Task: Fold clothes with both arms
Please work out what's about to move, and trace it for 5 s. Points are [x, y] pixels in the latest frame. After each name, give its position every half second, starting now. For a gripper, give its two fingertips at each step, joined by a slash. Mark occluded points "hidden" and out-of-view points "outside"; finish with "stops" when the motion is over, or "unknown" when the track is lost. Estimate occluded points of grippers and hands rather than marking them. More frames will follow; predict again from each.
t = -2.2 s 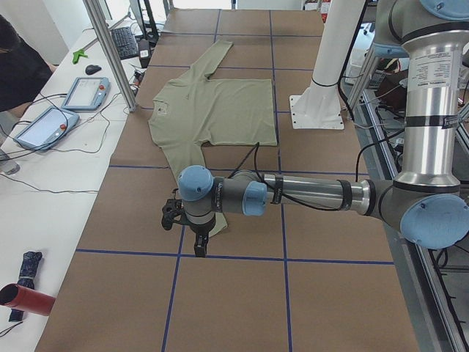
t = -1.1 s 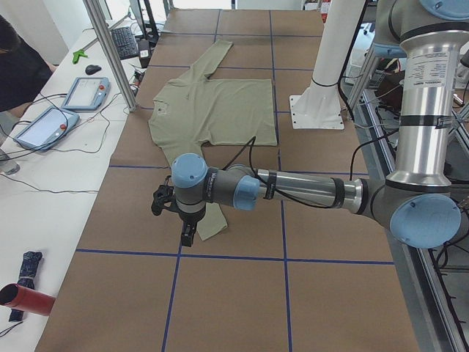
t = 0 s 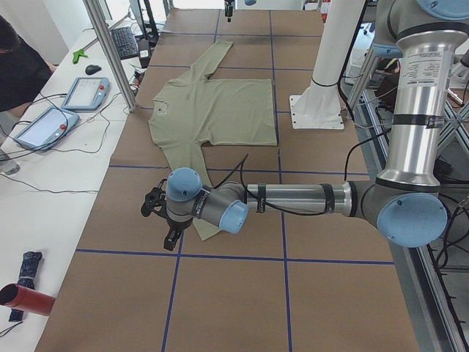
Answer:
robot's right gripper: [229, 24]/[227, 19] [225, 34]/[222, 28] [227, 41]/[224, 35] [228, 44]/[225, 38] [227, 45]/[224, 39] [228, 45]/[225, 39] [228, 45]/[226, 41] [226, 43]/[226, 43] [224, 39]/[224, 39] [209, 41]/[209, 41] [195, 55]/[194, 55]

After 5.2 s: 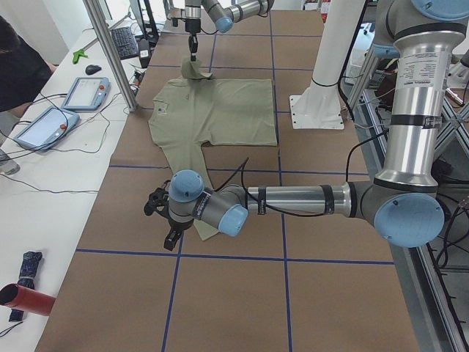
robot's left gripper: [172, 245]/[185, 223] [174, 248]/[186, 226] [175, 251]/[187, 228] [174, 250]/[186, 228] [173, 249]/[185, 227] [176, 246]/[187, 224] [188, 237]/[193, 215] [206, 231]/[206, 210] [213, 235]/[211, 215] [215, 240]/[213, 220] [215, 239]/[213, 222]
robot's right gripper: [194, 63]/[194, 62] [203, 90]/[203, 90] [204, 109]/[204, 108] [202, 121]/[200, 118] [207, 125]/[202, 116] [203, 120]/[200, 110] [199, 92]/[199, 82] [202, 57]/[202, 48] [207, 40]/[205, 32] stops

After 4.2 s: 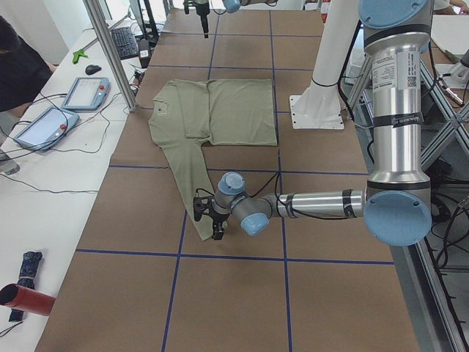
olive green long-sleeve shirt: [207, 128] [207, 128] [207, 128] [207, 128] [207, 128] [208, 126] [208, 124] [209, 119] [211, 113] stops
robot's left gripper: [214, 237]/[212, 217] [215, 240]/[214, 221] [214, 237]/[213, 224] [214, 233]/[213, 226] [214, 229]/[213, 227] [214, 215]/[214, 214] [207, 177]/[207, 176] [191, 120]/[191, 120] [185, 70]/[185, 70] [202, 61]/[202, 61] [208, 68]/[208, 67]
robot's right gripper: [207, 39]/[205, 31] [208, 38]/[206, 30] [209, 38]/[207, 30] [209, 37]/[208, 30] [209, 37]/[208, 30] [208, 35]/[207, 28] [213, 31]/[212, 24] [221, 24]/[220, 17] [229, 20]/[227, 13] stops

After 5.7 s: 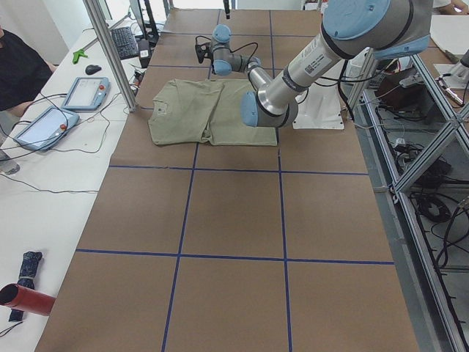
robot's left gripper: [213, 73]/[210, 58] [217, 90]/[215, 75] [225, 111]/[223, 96] [232, 129]/[232, 113] [236, 129]/[236, 113] stops
robot's right gripper: [229, 20]/[227, 14] [227, 29]/[227, 23] [232, 48]/[232, 41] [248, 66]/[249, 59] [263, 79]/[264, 71] [268, 83]/[269, 75] [268, 84]/[269, 76] [269, 85]/[269, 77] [269, 85]/[269, 79] stops

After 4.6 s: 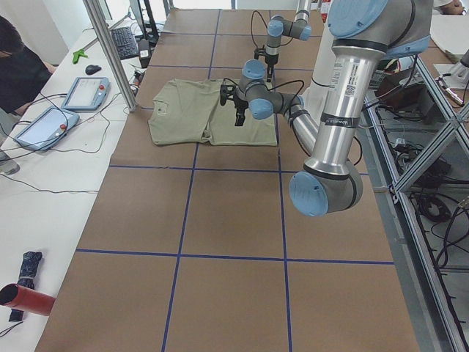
olive green long-sleeve shirt: [213, 113] [213, 113] [213, 112] [213, 112] [213, 112] [213, 112] [213, 112] [213, 112] [213, 111] [214, 110] [223, 108]
robot's left gripper: [236, 126]/[237, 109] [237, 127]/[237, 111] [252, 137]/[249, 121] [273, 143]/[268, 130] [274, 146]/[270, 134] [273, 149]/[269, 137] [273, 147]/[269, 138] [272, 147]/[270, 140] [271, 143]/[271, 143] [272, 137]/[272, 137] [280, 125]/[280, 124]
robot's right gripper: [269, 83]/[269, 82] [269, 82]/[269, 82] [269, 80]/[269, 79] [269, 78]/[269, 78] [268, 78]/[268, 78] [268, 78]/[268, 78] [268, 78]/[268, 78] [267, 78]/[267, 77] [267, 78]/[267, 77] [267, 75]/[267, 74] [273, 65]/[273, 65]

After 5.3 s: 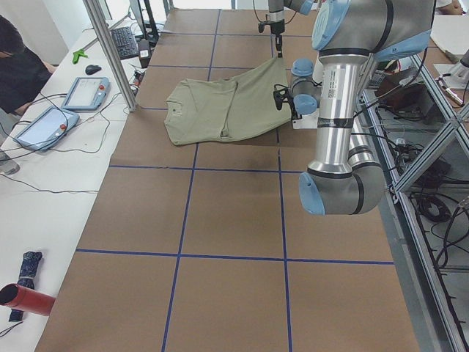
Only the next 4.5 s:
olive green long-sleeve shirt: [229, 106] [225, 108] [221, 110] [216, 110] [211, 111] [207, 110] stops
robot's left gripper: [293, 119]/[293, 119] [299, 117]/[298, 117] [276, 114]/[276, 114] [242, 111]/[242, 111] [210, 113]/[210, 113] [197, 123]/[197, 123] [188, 131]/[188, 131] [183, 137]/[183, 137] stops
robot's right gripper: [280, 58]/[280, 58] [281, 54]/[281, 54] [257, 51]/[257, 51] [230, 47]/[231, 46] [207, 50]/[207, 50] [193, 58]/[194, 58] [186, 66]/[186, 66] [184, 68]/[184, 68] stops

